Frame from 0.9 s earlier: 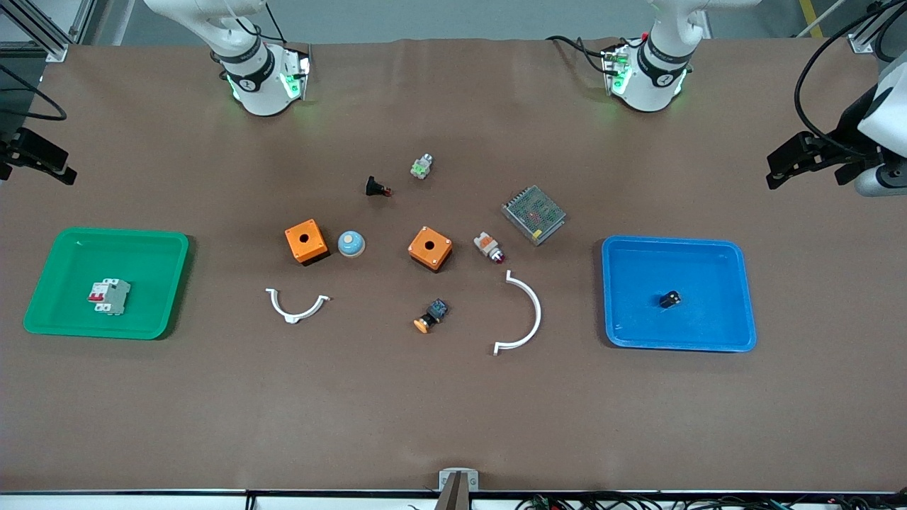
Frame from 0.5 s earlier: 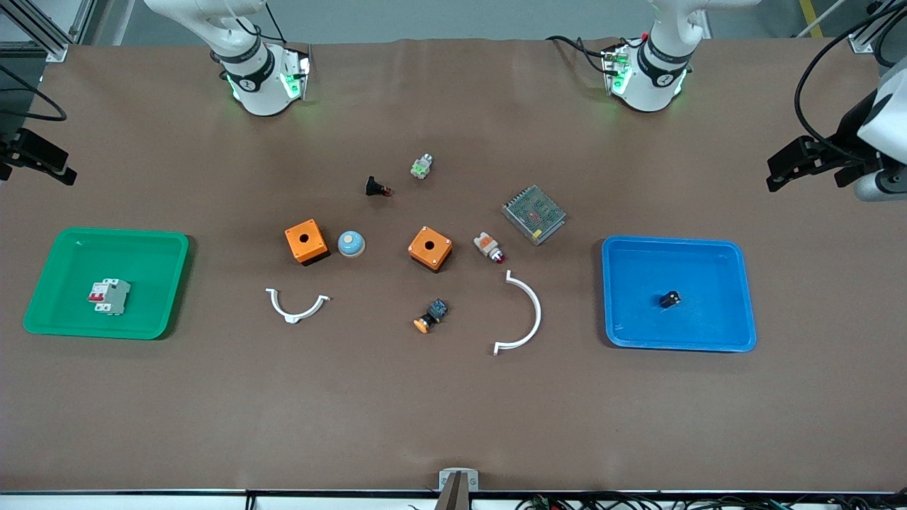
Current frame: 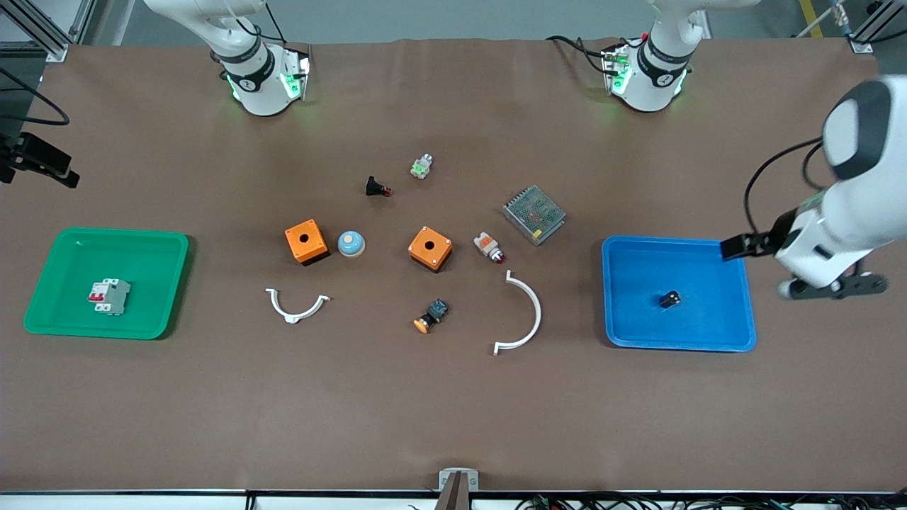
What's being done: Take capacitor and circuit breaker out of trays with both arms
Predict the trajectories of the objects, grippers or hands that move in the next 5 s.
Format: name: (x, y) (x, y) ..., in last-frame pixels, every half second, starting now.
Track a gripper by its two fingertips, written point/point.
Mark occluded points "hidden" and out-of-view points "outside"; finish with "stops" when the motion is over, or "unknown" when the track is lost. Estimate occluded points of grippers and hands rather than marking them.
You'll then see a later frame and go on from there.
small black capacitor: (669, 299) (669, 299) (669, 299) (669, 299) (662, 299) (597, 282) hidden hidden hidden (510, 310) (510, 310)
white and red circuit breaker: (109, 296) (109, 296) (109, 296) (109, 296) (109, 296) (109, 296) (109, 296) (106, 295) (107, 291) (164, 271) (279, 275)
robot's left gripper: (726, 255)/(778, 250) (683, 285)/(724, 281) (666, 302)/(694, 299) (663, 301)/(679, 299) (656, 304)/(670, 303) (581, 292)/(596, 293) (507, 303)/(521, 303) (501, 310)/(515, 309) (504, 328)/(542, 323) (631, 323)/(681, 316) (721, 262)/(777, 254)
robot's right gripper: (15, 178)/(75, 183) (43, 194)/(102, 196) (45, 233)/(99, 239) (30, 272)/(79, 273) (49, 294)/(91, 290) (66, 302)/(106, 297) (78, 298)/(108, 295) (90, 298)/(106, 297) (76, 296)/(93, 293) (149, 276)/(168, 276) (270, 276)/(288, 278)

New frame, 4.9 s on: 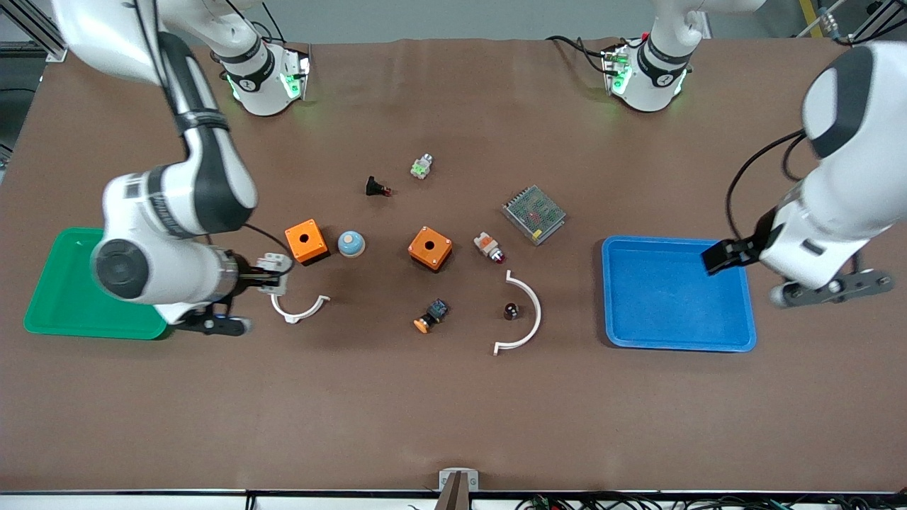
white and red circuit breaker: (271, 273) (330, 283) (361, 283) stops
robot's left gripper: (709, 270)/(765, 262) (763, 211)/(825, 205) (759, 192)/(820, 186) (754, 190)/(815, 185) stops
robot's right gripper: (257, 276)/(275, 277) (319, 285)/(336, 287) (348, 284)/(364, 286) (351, 287)/(367, 289) (340, 274)/(371, 280) (260, 193)/(307, 201) (152, 180)/(200, 184) (68, 184)/(121, 185) (51, 183)/(108, 185) (24, 182)/(83, 183) (9, 181)/(71, 182)

